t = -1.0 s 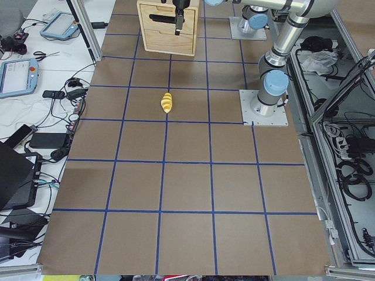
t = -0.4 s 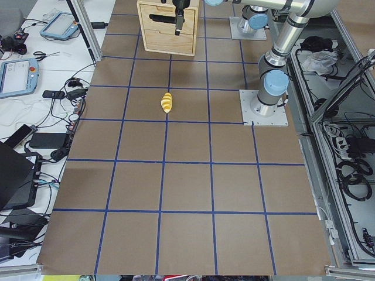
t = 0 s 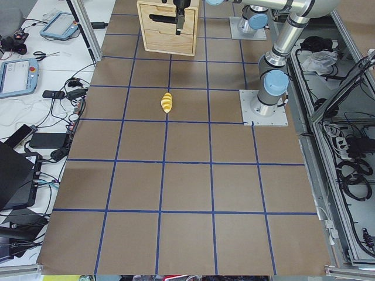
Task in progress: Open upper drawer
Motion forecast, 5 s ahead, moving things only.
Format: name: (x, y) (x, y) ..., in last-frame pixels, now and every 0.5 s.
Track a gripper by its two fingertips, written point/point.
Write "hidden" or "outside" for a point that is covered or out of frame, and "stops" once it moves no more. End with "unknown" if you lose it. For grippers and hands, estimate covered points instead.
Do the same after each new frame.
wooden upper drawer with black handle: (168, 15) (168, 15) (168, 15) (168, 15) (168, 15) (168, 15) (168, 15) (168, 15) (166, 20) (164, 26) (162, 33)
black two-finger gripper: (178, 35)/(179, 30) (178, 35)/(179, 30) (175, 37)/(176, 33) (171, 40)/(171, 37) (169, 37)/(169, 34) (167, 36)/(168, 33) (166, 38)/(167, 35) (166, 41)/(166, 38) (164, 48)/(165, 45) (163, 56)/(163, 53) (162, 65)/(161, 62)

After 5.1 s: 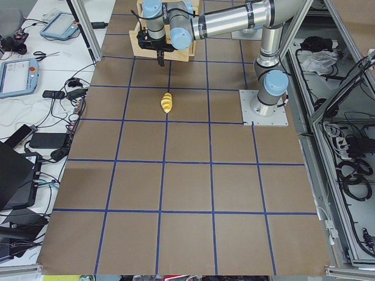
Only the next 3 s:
black two-finger gripper: (162, 66)/(161, 63) (165, 62)/(164, 58) (170, 56)/(169, 52) (175, 49)/(175, 45) (179, 43)/(180, 39) (177, 42)/(178, 37) (175, 40)/(177, 35)

